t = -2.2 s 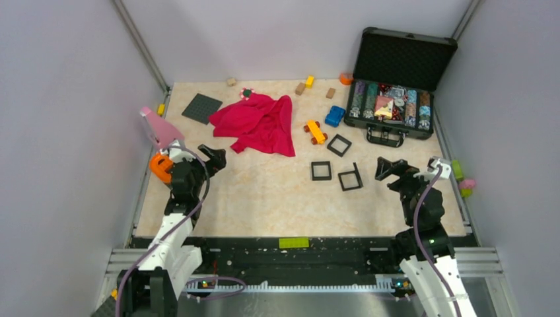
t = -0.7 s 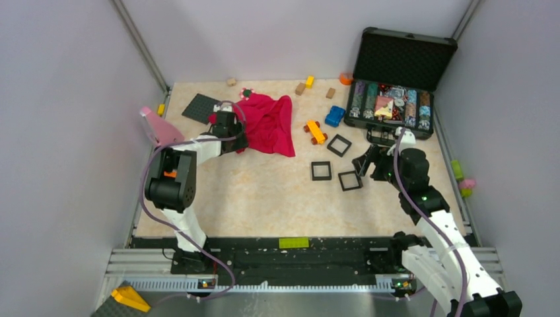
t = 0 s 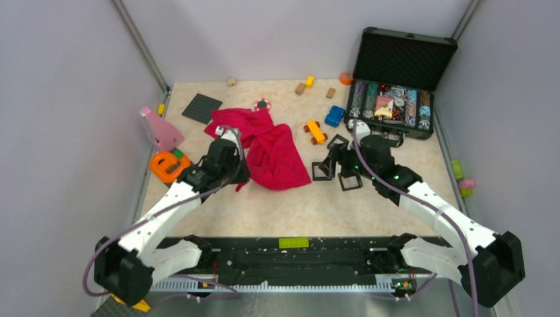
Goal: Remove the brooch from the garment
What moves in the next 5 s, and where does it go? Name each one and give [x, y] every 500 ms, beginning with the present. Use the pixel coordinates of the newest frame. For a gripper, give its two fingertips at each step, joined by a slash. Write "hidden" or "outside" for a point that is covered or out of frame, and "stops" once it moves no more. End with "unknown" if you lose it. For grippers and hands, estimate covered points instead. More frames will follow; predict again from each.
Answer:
red garment: [263, 149] [264, 157] [263, 161] [263, 165] [268, 172] [270, 175] [270, 175] [269, 177] [268, 179] [269, 179] [265, 158]
pink and yellow flower brooch: [262, 106] [265, 109] [265, 109] [265, 109] [268, 112] [269, 113] [269, 113] [271, 118] [273, 123] stops
robot's left gripper: [247, 173]/[250, 173] [221, 169]/[244, 164] [209, 167]/[228, 155] [216, 164]/[233, 153] [221, 163]/[237, 154] [217, 161]/[233, 152] [211, 163]/[227, 152] [220, 161]/[237, 155] [246, 162]/[264, 167] [253, 174]/[262, 176] [231, 114]/[231, 114]
robot's right gripper: [320, 166]/[337, 162] [285, 176]/[302, 170] [280, 187]/[297, 179] [299, 197]/[299, 197] [306, 203]/[318, 197] [269, 172]/[279, 163] [266, 161]/[266, 160] [261, 147]/[261, 146] [272, 146]/[272, 146] [273, 146]/[273, 146] [284, 116]/[284, 116]

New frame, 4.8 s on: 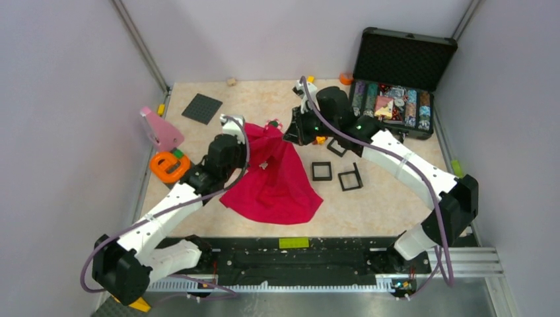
red garment: [270, 180] [258, 125] [257, 133] [259, 156] [261, 179] [261, 176] [262, 171] [263, 171] [263, 168] [258, 165] [257, 166]
small silver brooch: [264, 165] [250, 128] [243, 131] [239, 144] [236, 154] [244, 148] [251, 145] [251, 145] [247, 145] [230, 149] hidden
pink and yellow flower brooch: [274, 125] hidden hidden hidden [261, 217] [262, 207] [265, 199] [265, 199] [263, 199] [256, 194] [255, 194]
robot's left gripper: [246, 150]/[246, 150] [199, 69]/[199, 69] [180, 82]/[180, 82] [155, 92]/[155, 92] [203, 110]/[203, 110] [223, 82]/[236, 84] [216, 122]/[238, 121] [230, 182]/[248, 178] [227, 177]/[227, 177] [207, 175]/[207, 174] [202, 171]/[219, 162]
robot's right gripper: [283, 137]/[283, 137] [282, 62]/[282, 62] [266, 92]/[266, 92] [256, 119]/[256, 119] [272, 120]/[272, 120] [282, 98]/[290, 96] [278, 147]/[296, 141] [287, 185]/[304, 179] [300, 180]/[300, 180] [296, 169]/[297, 169] [257, 162]/[275, 156]

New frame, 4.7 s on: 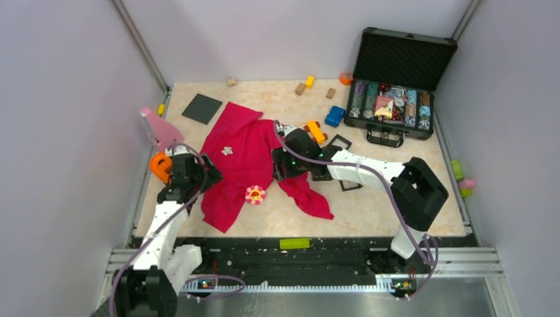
red garment: [255, 165] [258, 167] [259, 171] [260, 175] stops
small silver brooch: [227, 151] hidden hidden hidden [238, 158] [238, 158] [239, 158] [239, 158] [238, 158] [240, 157] [242, 153]
pink and yellow flower brooch: [255, 194] [255, 194] [254, 198] [254, 204] stops
robot's left gripper: [203, 184]/[220, 173] [214, 162]/[232, 157] [218, 156]/[235, 151] [227, 158]/[242, 154] [233, 155]/[236, 154] [238, 162]/[238, 162] [225, 170]/[237, 165] [222, 167]/[236, 160] [230, 156]/[240, 150] [234, 159]/[239, 157] [242, 152]/[242, 152]
robot's right gripper: [273, 176]/[285, 172] [260, 162]/[274, 157] [274, 173]/[275, 172] [275, 180]/[276, 180] [276, 180]/[276, 180] [275, 182]/[280, 180] [264, 180]/[275, 173] [252, 185]/[261, 177] [261, 177]/[270, 172] stops

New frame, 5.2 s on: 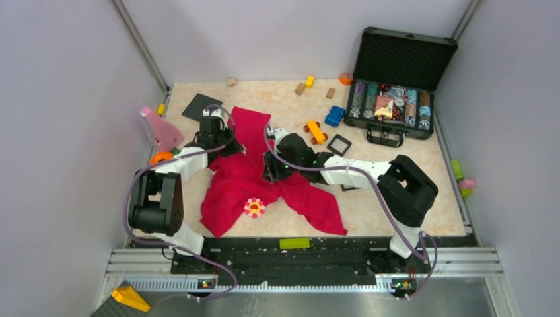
red garment: [262, 178] [266, 183] [267, 186] [267, 187] [267, 187] [267, 187] [267, 188] [271, 190] [273, 191] [276, 191] [278, 189]
small silver brooch: [242, 150] [249, 157] [250, 158] [253, 161] [255, 162] [255, 165] [252, 168] [260, 161] [261, 151] [261, 139] [259, 135]
robot's left gripper: [242, 148]/[242, 148] [249, 155]/[249, 155] [250, 156]/[250, 156] [251, 159]/[251, 159] [252, 160]/[252, 160] [250, 163]/[259, 160] [238, 156]/[256, 151] [244, 168]/[259, 166] [248, 155]/[260, 159] [251, 142]/[257, 148] [253, 137]/[255, 142]
robot's right gripper: [263, 176]/[272, 172] [265, 171]/[276, 163] [254, 176]/[264, 161] [247, 173]/[256, 161] [248, 168]/[253, 161] [249, 168]/[250, 167] [254, 171]/[254, 171] [262, 164]/[262, 163] [263, 155]/[263, 155] [263, 140]/[263, 140] [263, 139]/[263, 139]

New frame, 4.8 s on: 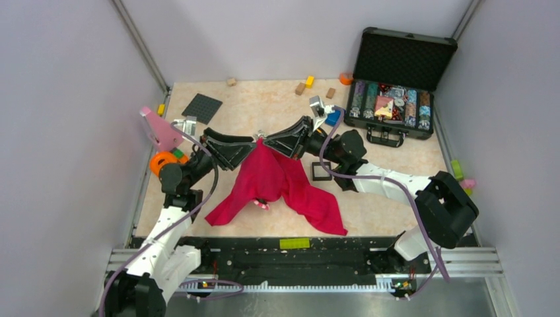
pink and yellow flower brooch: [261, 203] [261, 203] [263, 205] [264, 207] [266, 208] [268, 210] [268, 210] [266, 210] [269, 213] [272, 216] [268, 213]
robot's right gripper: [263, 139]/[263, 139] [264, 139]/[264, 139] [263, 144]/[263, 144] [263, 145]/[263, 145] [263, 147]/[263, 147] [267, 148]/[265, 141] [261, 155]/[261, 151] [258, 154]/[258, 153] [258, 158]/[258, 153] [262, 167]/[263, 162] [258, 159]/[258, 159]

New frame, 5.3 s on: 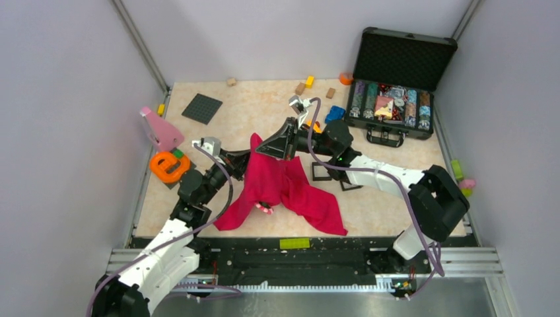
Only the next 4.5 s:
red garment: [279, 190] [281, 188] [277, 179] [275, 185] stops
small silver brooch: hidden [227, 146] [214, 140] [243, 138] [269, 144] [273, 147] stops
pink and yellow flower brooch: [264, 207] [269, 203] [257, 188] [246, 196] stops
robot's left gripper: [254, 150]/[254, 150] [224, 143]/[224, 143] [210, 137]/[210, 137] [239, 134]/[239, 134] [266, 139]/[266, 139] [270, 141]/[270, 141] [270, 142]/[270, 142] [271, 145]/[271, 145] stops
robot's right gripper: [255, 148]/[255, 148] [264, 146]/[264, 146] [246, 125]/[248, 122] [264, 144]/[270, 134] [273, 158]/[276, 145] [273, 157]/[274, 143] [273, 158]/[272, 144] [272, 153]/[272, 144] [271, 152]/[271, 148] [271, 152]/[271, 151]

